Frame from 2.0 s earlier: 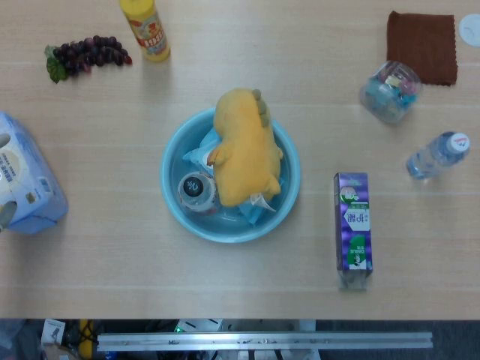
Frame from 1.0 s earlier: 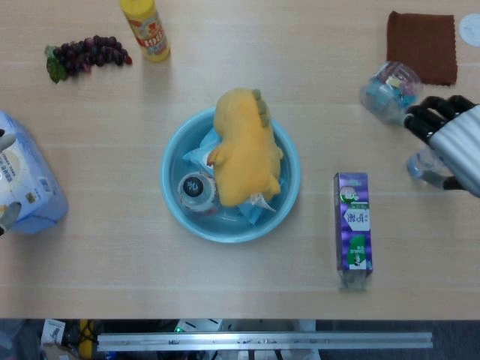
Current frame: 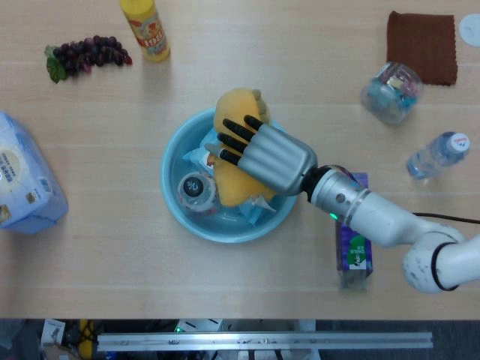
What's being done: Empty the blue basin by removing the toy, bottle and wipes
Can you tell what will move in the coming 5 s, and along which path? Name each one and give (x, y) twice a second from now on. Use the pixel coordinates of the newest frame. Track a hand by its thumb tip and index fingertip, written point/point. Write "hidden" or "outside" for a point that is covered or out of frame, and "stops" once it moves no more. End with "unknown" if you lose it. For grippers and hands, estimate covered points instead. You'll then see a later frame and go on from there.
yellow plush dinosaur: (245, 148) (252, 140) (303, 78) (337, 67) (313, 68) stops
left robot hand: outside outside outside (3, 217)/(0, 148) (7, 215)/(0, 148) (10, 216)/(4, 149) (33, 222)/(34, 153) (98, 230)/(110, 158) (152, 229)/(170, 155) (179, 224)/(197, 153) (198, 220)/(215, 156)
right robot hand: (259, 187)/(205, 146) (254, 175)/(217, 141) (305, 118)/(272, 72) (339, 103)/(310, 33) (334, 114)/(297, 39) (322, 147)/(277, 76) (331, 155)/(283, 83) (383, 121)/(348, 32) (411, 117)/(384, 26) (428, 119)/(405, 27) (441, 119)/(422, 25)

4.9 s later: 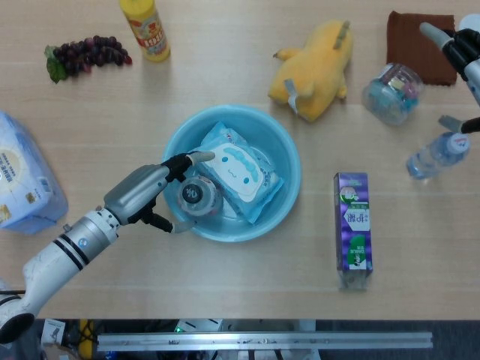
black-capped drink bottle: (199, 196) (203, 188) (195, 178) (151, 140) (95, 116) (78, 123) (79, 127) stops
left robot hand: (196, 223)/(215, 155) (208, 208)/(218, 161) (201, 197)/(208, 155) (157, 159)/(161, 114) (106, 131)/(102, 89) (90, 132)/(82, 94) (89, 138)/(77, 86) (75, 139)/(59, 68) (53, 160)/(37, 80) (42, 193)/(29, 112) (41, 209)/(31, 126)
right robot hand: (439, 119)/(420, 26) (445, 117)/(431, 22) (448, 115)/(436, 20) (446, 118)/(433, 24) (436, 125)/(419, 32) (433, 128)/(414, 36) (434, 128)/(416, 35) (418, 131)/(391, 42) (359, 145)/(307, 77) (281, 159)/(218, 118) (251, 169)/(186, 130)

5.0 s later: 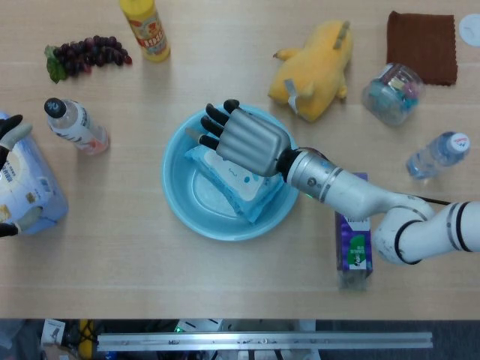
light blue wet wipes pack: (235, 171) (235, 171) (235, 171) (235, 171) (233, 170) (233, 171) (244, 174) (251, 176) (250, 179) (245, 169) (251, 135)
blue plastic basin: (232, 172) (232, 172) (232, 172) (232, 172) (229, 171) (229, 171) (238, 173) (245, 175) stops
left robot hand: (41, 209)/(31, 126) (43, 216)/(36, 133) (45, 220)/(37, 138) (45, 223)/(37, 139) (43, 226)/(36, 139) (46, 227)/(38, 141) (46, 227)/(39, 141) (45, 227)/(38, 141) (46, 226)/(39, 140) (49, 226)/(43, 141) (53, 227)/(49, 140)
right robot hand: (251, 169)/(186, 130) (244, 182)/(187, 155) (244, 187)/(193, 173) (245, 189)/(191, 177) (243, 189)/(204, 185) (249, 186)/(209, 182) (258, 185)/(214, 180) (262, 185)/(218, 179) (261, 187)/(220, 178) (257, 178)/(224, 165) (266, 150)/(238, 133)

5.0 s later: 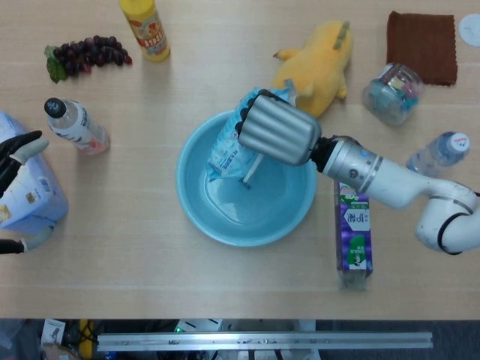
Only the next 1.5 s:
light blue wet wipes pack: (251, 135) (324, 94) (372, 104) (368, 103)
clear jar of colourful clips: (393, 94) (393, 94) hidden (440, 85)
left robot hand: (53, 227)/(49, 140) (62, 226)/(61, 140) (77, 226)/(80, 139) (68, 219)/(70, 134)
right robot hand: (266, 150)/(238, 133) (345, 112)/(323, 87) (396, 117)/(376, 90) (412, 107)/(385, 51)

